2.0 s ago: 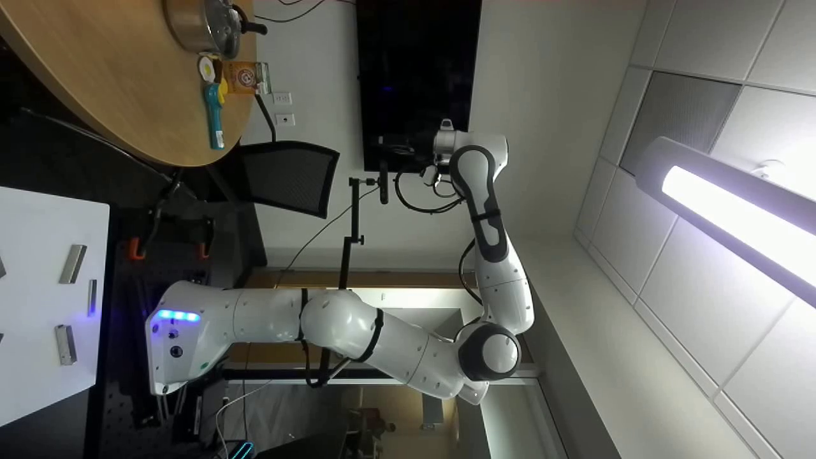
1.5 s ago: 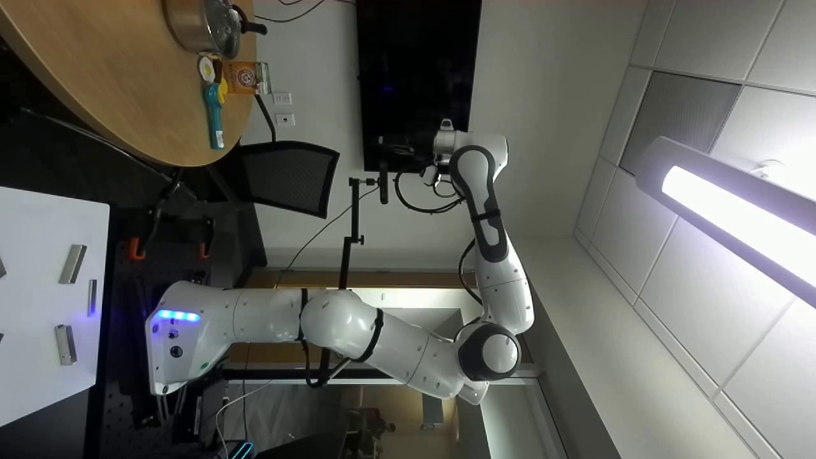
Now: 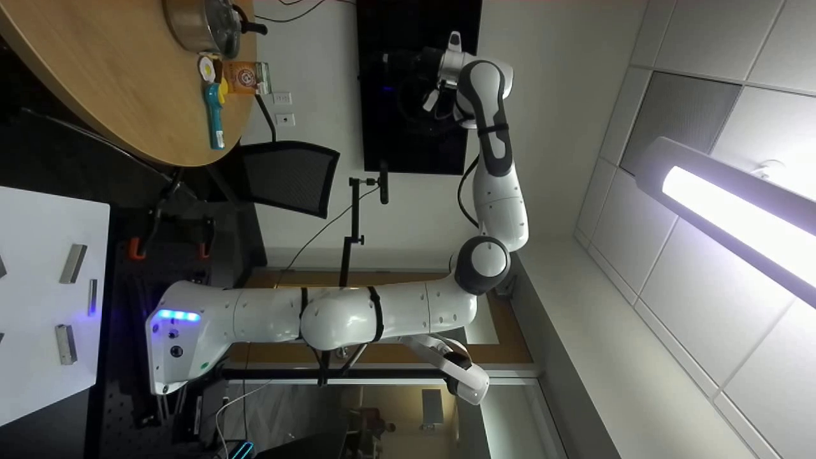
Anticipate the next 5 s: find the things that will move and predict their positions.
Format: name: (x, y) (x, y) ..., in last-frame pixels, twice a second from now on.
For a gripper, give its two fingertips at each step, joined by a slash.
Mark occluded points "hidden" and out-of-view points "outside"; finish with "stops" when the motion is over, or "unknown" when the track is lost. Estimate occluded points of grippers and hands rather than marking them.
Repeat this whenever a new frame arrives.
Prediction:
gripper: (384, 51)/(375, 54) (360, 27)/(355, 43) (356, 26)/(350, 44) (345, 25)/(339, 42) (327, 15)/(322, 34) (307, 9)/(305, 29) (294, 7)/(293, 27) (287, 11)/(287, 32) (277, 10)/(278, 31) (267, 12)/(268, 34) (260, 16)/(262, 38)

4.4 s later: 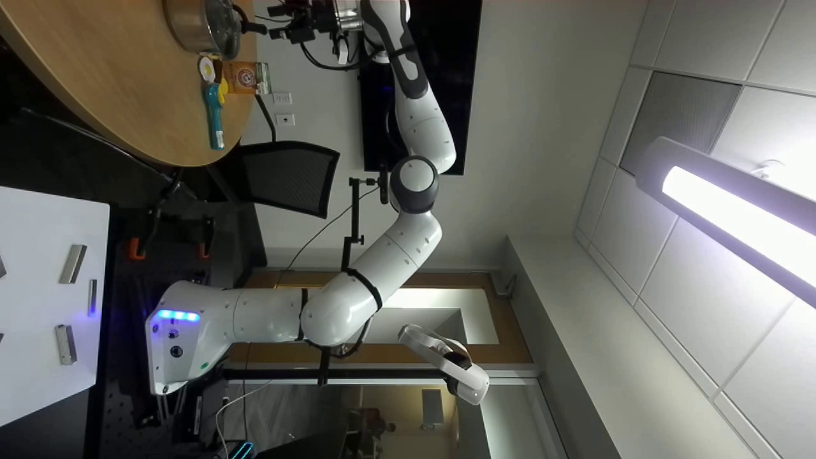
glass pot lid with black knob: (224, 24) (224, 24) (224, 24) (224, 24) (224, 25) (222, 28) (222, 29) (229, 25) (245, 17) (261, 9) (253, 4)
gripper: (269, 12)/(270, 33) (262, 16)/(263, 37) (254, 19)/(256, 40) (245, 19)/(248, 41) (240, 22)/(243, 41) (238, 30)/(238, 36) (239, 30)/(239, 34) (246, 24)/(246, 27) (263, 16)/(263, 19) (282, 10)/(282, 14) outside

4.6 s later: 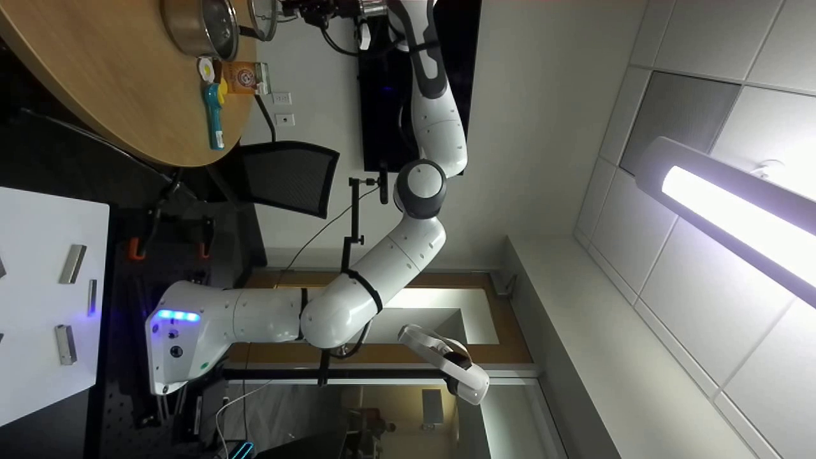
glass pot lid with black knob: (264, 8) (251, 3) (232, 2) (210, 4) (183, 3) (159, 4) (140, 6) (136, 4) stops
gripper: (284, 5)/(284, 10) outside outside outside outside outside outside outside outside/(175, 6) outside outside

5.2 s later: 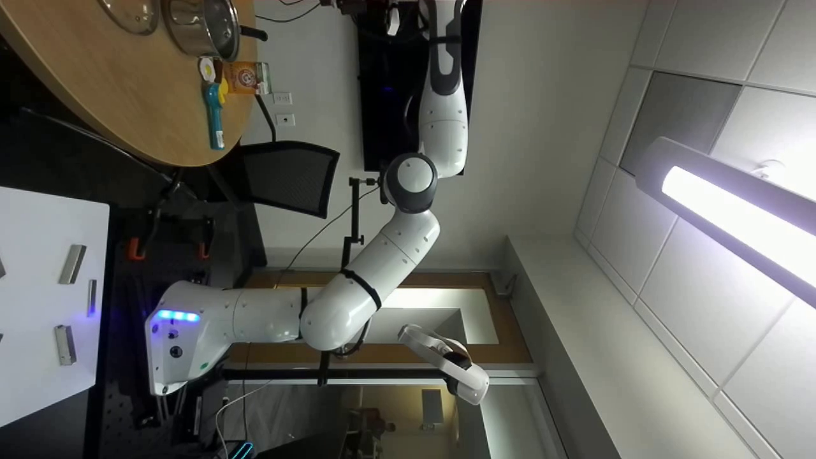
gripper: outside (360, 12)/(356, 27) (377, 37)/(372, 37) (382, 47)/(376, 38) (381, 47)/(375, 38) (380, 46)/(374, 36) (355, 18)/outside (353, 27)/outside (353, 49)/(348, 15) (350, 67)/(345, 35) (348, 76)/(346, 50)

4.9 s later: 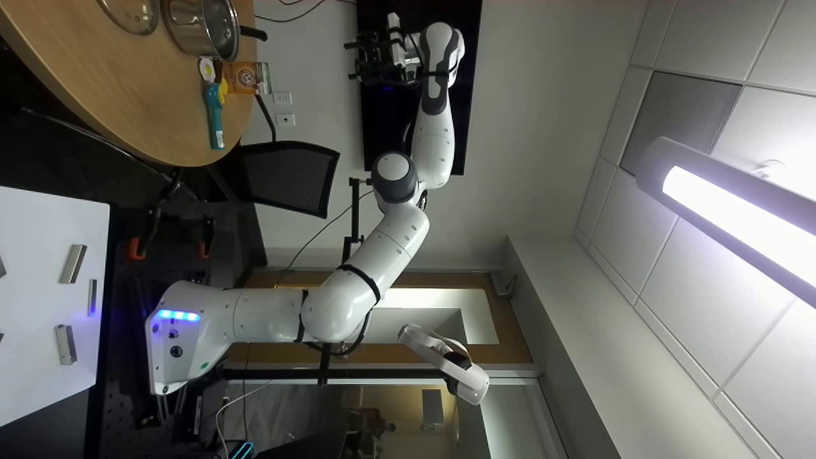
gripper: (349, 75)/(345, 47) (347, 75)/(346, 54) (344, 67)/(346, 57) (342, 47)/(348, 42) (341, 46)/(347, 41) (322, 65)/(327, 63) (303, 69)/(307, 67) (292, 65)/(295, 63) (301, 68)/(305, 67) (292, 64)/(295, 63) (275, 66)/(279, 66)

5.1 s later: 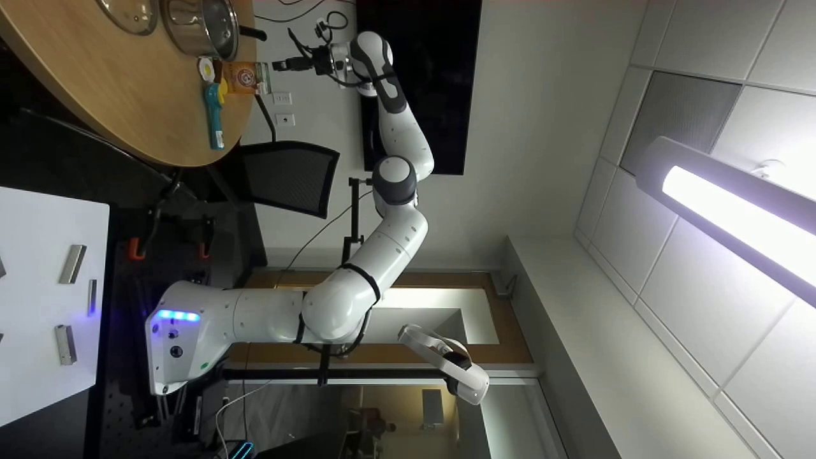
gripper: (273, 66)/(278, 67) (267, 81)/(273, 84) (268, 104)/(278, 102) (260, 113)/(269, 101) (264, 115)/(272, 101) (266, 113)/(275, 100) (279, 102)/(288, 90) (289, 100)/(294, 89) (279, 97)/(282, 88) (270, 91)/(275, 83) (266, 91)/(270, 83)

